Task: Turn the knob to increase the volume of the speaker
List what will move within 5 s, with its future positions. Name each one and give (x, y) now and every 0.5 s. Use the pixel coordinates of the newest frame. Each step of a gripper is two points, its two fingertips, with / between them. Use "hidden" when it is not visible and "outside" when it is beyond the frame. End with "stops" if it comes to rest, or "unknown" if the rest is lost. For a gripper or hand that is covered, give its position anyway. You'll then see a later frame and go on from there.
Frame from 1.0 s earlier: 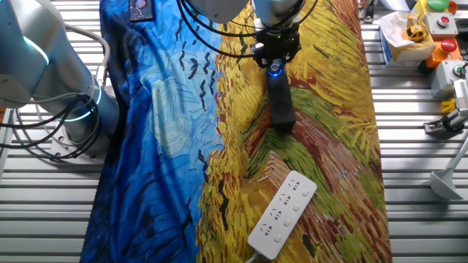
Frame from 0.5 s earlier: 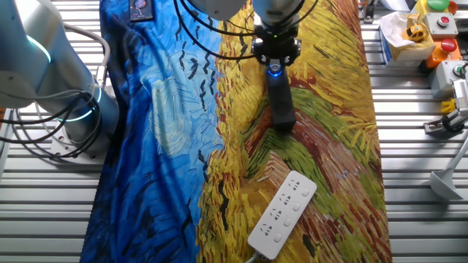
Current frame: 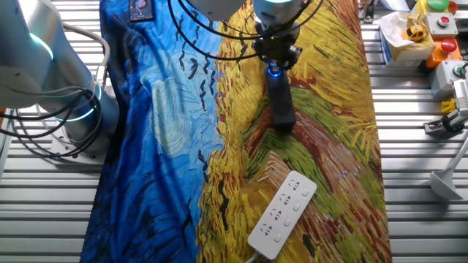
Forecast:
gripper: (271, 69)/(279, 72) (272, 68)/(279, 72) (273, 67)/(278, 73) (273, 67)/(278, 73) (271, 65)/(281, 75) (264, 55)/(287, 72) (267, 59)/(286, 72) (274, 65)/(276, 67) (287, 84)/(287, 84) (300, 97)/(300, 97) (300, 97)/(300, 97)

